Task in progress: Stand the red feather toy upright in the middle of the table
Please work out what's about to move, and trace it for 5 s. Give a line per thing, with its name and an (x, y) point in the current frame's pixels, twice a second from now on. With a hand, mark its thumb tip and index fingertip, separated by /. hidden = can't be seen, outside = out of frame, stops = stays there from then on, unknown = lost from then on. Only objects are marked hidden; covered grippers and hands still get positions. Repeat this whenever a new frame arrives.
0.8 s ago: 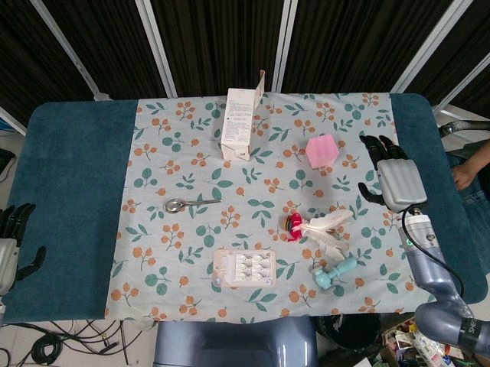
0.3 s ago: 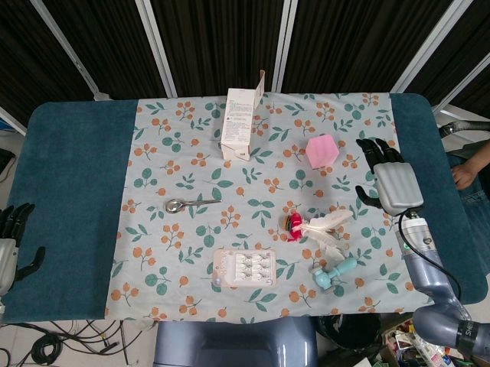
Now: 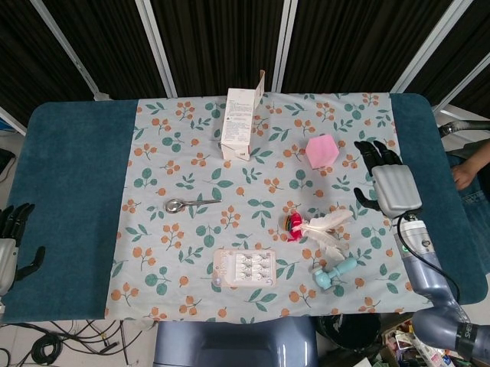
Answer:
red and white feather shuttlecock: (315, 230) (315, 230) (315, 230) (315, 230) (315, 230) (315, 230) (315, 230) (310, 225) (298, 215) (286, 213) (279, 213)
right robot hand: (356, 189)/(355, 142) (355, 205)/(354, 159) (348, 232)/(345, 201) (340, 253)/(336, 231) (337, 253)/(336, 237) (337, 248)/(337, 238) (334, 246)/(334, 238) (325, 237)/(325, 231) (304, 223)/(303, 218) (277, 220)/(269, 206) (269, 218)/(251, 185)

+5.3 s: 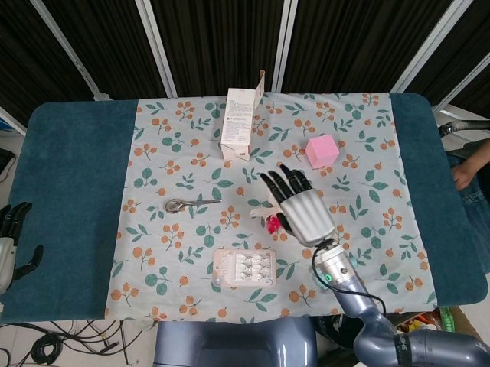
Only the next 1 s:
right robot hand: (279, 214)/(261, 174) (354, 216)/(350, 172) (388, 246)/(389, 204)

